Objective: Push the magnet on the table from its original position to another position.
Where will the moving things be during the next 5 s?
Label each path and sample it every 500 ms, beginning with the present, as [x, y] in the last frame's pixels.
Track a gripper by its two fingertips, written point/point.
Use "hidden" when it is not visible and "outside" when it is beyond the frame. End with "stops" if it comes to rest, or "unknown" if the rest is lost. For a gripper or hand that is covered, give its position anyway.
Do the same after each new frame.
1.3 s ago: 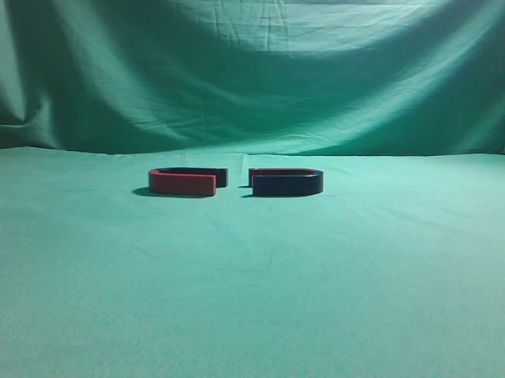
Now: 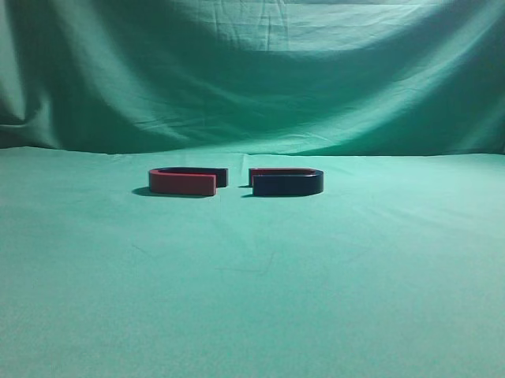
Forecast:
red and dark blue horseshoe magnet: [286, 182] [286, 182] [286, 182] [286, 182] [286, 182] [286, 182] [286, 182] [280, 182] [267, 182] [256, 182] [256, 182]
robot's right gripper: outside outside outside outside [426, 96]/[426, 96] [351, 151]/[351, 151] [342, 184]/[342, 184] [328, 178]/[328, 178] [300, 180]/[300, 180] [307, 115]/[307, 115] outside

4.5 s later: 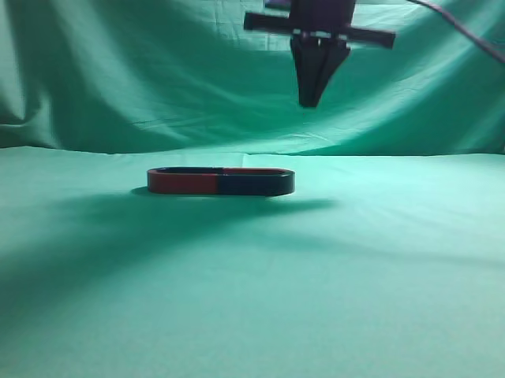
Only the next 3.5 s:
robot's right gripper: [307, 110]/[307, 110] outside outside stops

